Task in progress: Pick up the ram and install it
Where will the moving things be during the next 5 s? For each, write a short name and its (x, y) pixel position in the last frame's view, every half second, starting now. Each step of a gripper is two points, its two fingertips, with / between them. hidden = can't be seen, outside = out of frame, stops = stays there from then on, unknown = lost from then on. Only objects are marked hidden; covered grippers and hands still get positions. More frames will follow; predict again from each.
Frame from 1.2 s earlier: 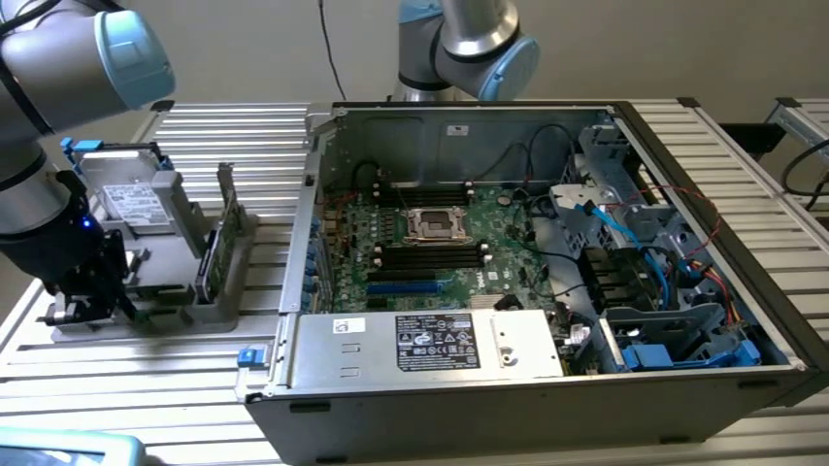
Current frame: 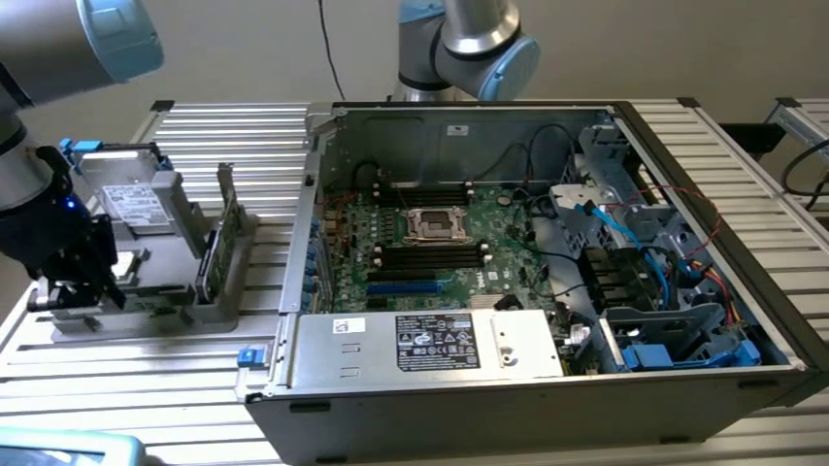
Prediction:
green RAM stick: (106, 306) (94, 293) (82, 281) (70, 269) (58, 257) (49, 243) (41, 229) (40, 216) (45, 211) (54, 210) (83, 204)
gripper: (116, 310)/(115, 312) (106, 299)/(105, 302) (95, 288)/(94, 290) (83, 275)/(82, 277) (71, 261)/(69, 264) (58, 247)/(56, 250) (49, 232)/(47, 235) (51, 217)/(49, 220) (51, 213)/(49, 216) (65, 211)/(63, 213) (95, 205)/(93, 208)

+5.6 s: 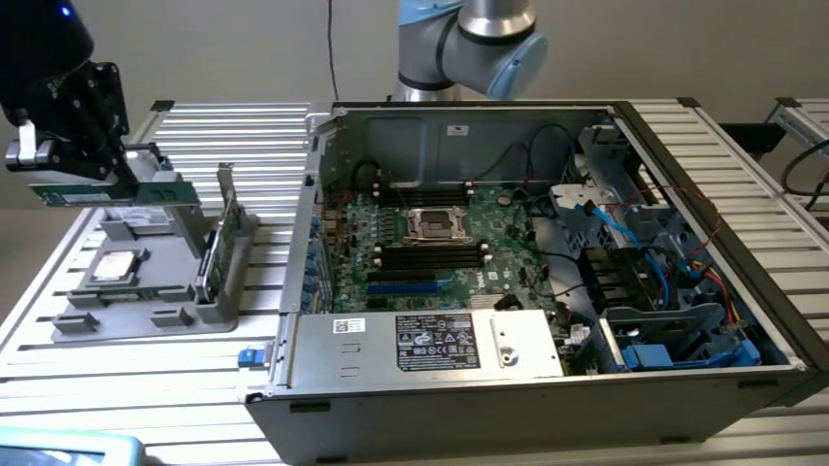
green RAM stick: (114, 194) (136, 186) (157, 178) (180, 171) (208, 169) (234, 168) (258, 164) (281, 161) (305, 157) (328, 157) (352, 161)
gripper: (125, 195)/(124, 197) (145, 184)/(144, 186) (165, 173)/(164, 176) (191, 169)/(190, 172) (218, 168)/(218, 170) (246, 166)/(245, 169) (273, 162)/(272, 165) (300, 157)/(300, 160) (326, 151)/(326, 154) (337, 152)/(337, 155) (363, 157)/(363, 160)

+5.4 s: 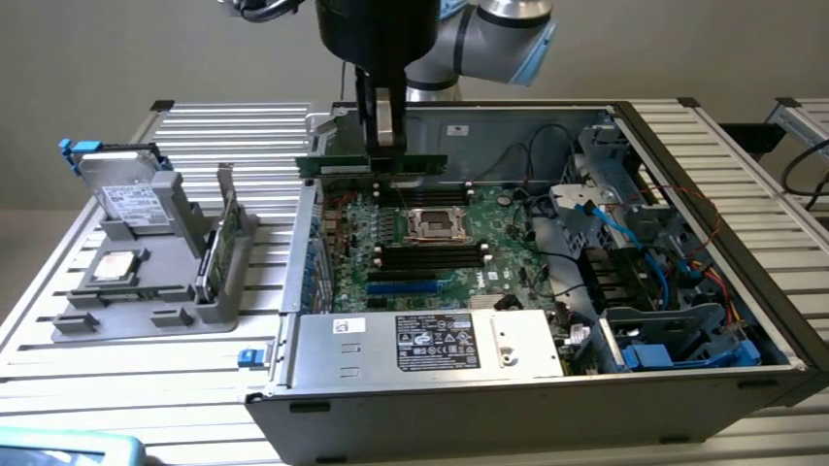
green RAM stick: (372, 166) (386, 172) (399, 177) (413, 181) (421, 181) (426, 180) (432, 180) (438, 179) stops
gripper: (382, 161)/(382, 164) (396, 167)/(396, 170) (409, 173)/(409, 176) (423, 177)/(423, 179) (434, 175)/(435, 178) (444, 173)/(444, 176) stops

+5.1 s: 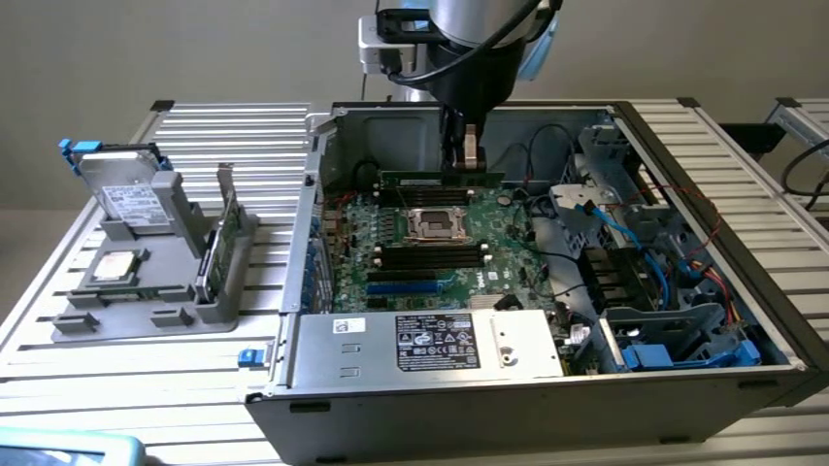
green RAM stick: (442, 180) (444, 181) (440, 182) (436, 185) (434, 189) (434, 194) (434, 200) (434, 205) (434, 210) (434, 216) (434, 222)
gripper: (449, 176)/(450, 178) (451, 176)/(451, 179) (446, 176)/(447, 178) (443, 179)/(443, 181) (442, 185)/(443, 187) (441, 190)/(442, 192) (440, 195)/(441, 197) (440, 200)/(440, 202) (439, 206)/(440, 208) (439, 211)/(439, 213) (439, 217)/(439, 219)

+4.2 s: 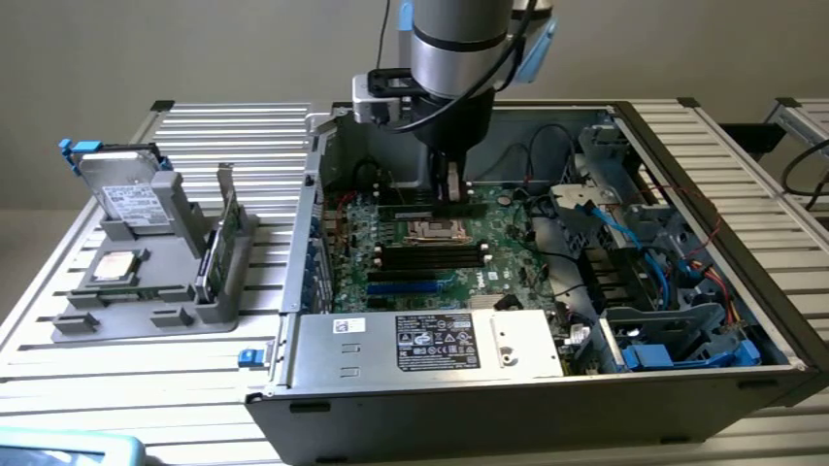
green RAM stick: (434, 212) (434, 218) (434, 224) (434, 229) (435, 235) (435, 240) (434, 243) (434, 247) stops
gripper: (439, 208)/(439, 210) (439, 214)/(439, 216) (440, 219)/(440, 222) (442, 225)/(442, 227) (441, 230)/(442, 232) (441, 235)/(441, 237) (440, 239)/(440, 241) (440, 244)/(440, 246) stops

